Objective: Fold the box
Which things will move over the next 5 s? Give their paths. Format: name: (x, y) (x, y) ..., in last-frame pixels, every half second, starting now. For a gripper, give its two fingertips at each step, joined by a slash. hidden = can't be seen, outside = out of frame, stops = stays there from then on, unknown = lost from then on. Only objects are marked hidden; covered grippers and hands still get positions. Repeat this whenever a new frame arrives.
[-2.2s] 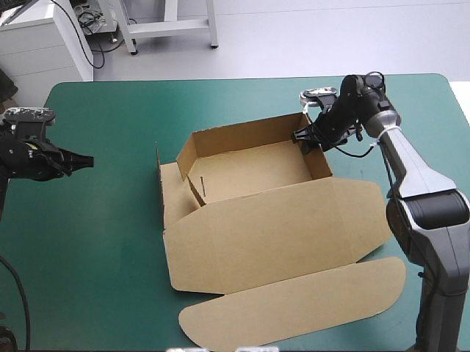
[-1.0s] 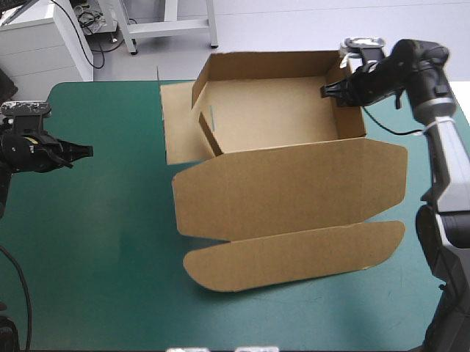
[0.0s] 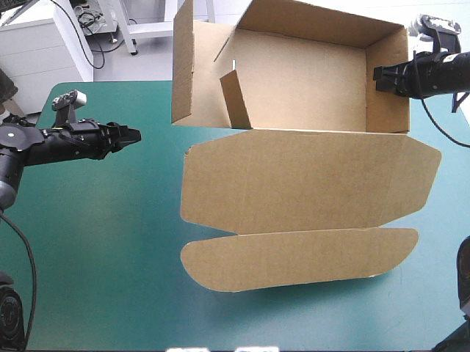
brown cardboard box: (303, 143) (285, 161) (273, 176) (257, 185) (244, 193) (234, 202) (230, 208) (222, 217) (219, 222) (219, 223) (225, 215)
left gripper: (140, 134)/(140, 138) (152, 129)/(152, 134) (159, 126)/(159, 130) (159, 124)/(159, 129) (160, 126)/(160, 131) (166, 135)/(166, 140) (163, 149)/(163, 155) (152, 163)/(152, 168) (145, 170)/(143, 174) (139, 172)/(135, 175) (157, 148)/(151, 150)
right gripper: (377, 87)/(382, 87) (355, 95)/(360, 95) (341, 104)/(346, 103) (316, 110)/(321, 109) (299, 114)/(304, 113) (284, 121)/(289, 120) (278, 127)/(283, 126) (266, 135)/(271, 134) (262, 140)/(268, 138) (265, 142)/(270, 140) (285, 142)/(290, 141)

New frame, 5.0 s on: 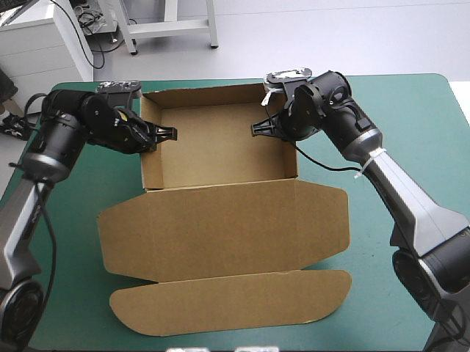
brown cardboard box: (224, 214) (239, 224) (254, 234) (254, 234) (253, 233) (253, 233) (253, 233) (253, 233) (253, 233) (253, 233) (296, 220)
left gripper: (156, 147)/(149, 149) (176, 157)/(170, 158) (196, 167)/(191, 168) (207, 171)/(184, 166) (214, 169)/(183, 163) (212, 146)/(182, 142) (178, 103)/(144, 100) (146, 116)/(108, 113) (132, 197)/(96, 192) (119, 278)/(84, 271) (115, 289)/(78, 281)
right gripper: (284, 141)/(289, 140) (295, 153)/(301, 153) (307, 166)/(312, 166) (300, 170)/(322, 166) (301, 166)/(329, 163) (298, 145)/(328, 142) (300, 126)/(331, 123) (305, 128)/(331, 125) (306, 146)/(322, 145) (306, 164)/(313, 164) (345, 150)/(350, 150)

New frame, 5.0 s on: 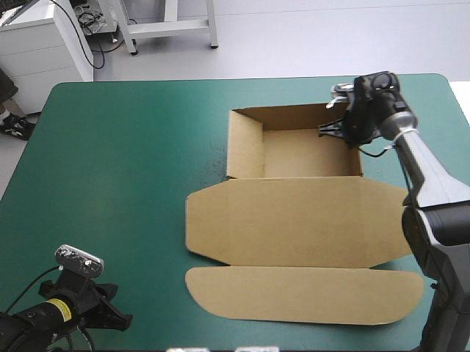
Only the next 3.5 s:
brown cardboard box: (300, 219) (417, 208) (423, 210) (427, 212) stops
right gripper: (348, 148)/(353, 148) outside outside outside (453, 219)/(465, 222) (407, 285)/(453, 284) (398, 293)/(445, 292) (398, 293)/(445, 291)

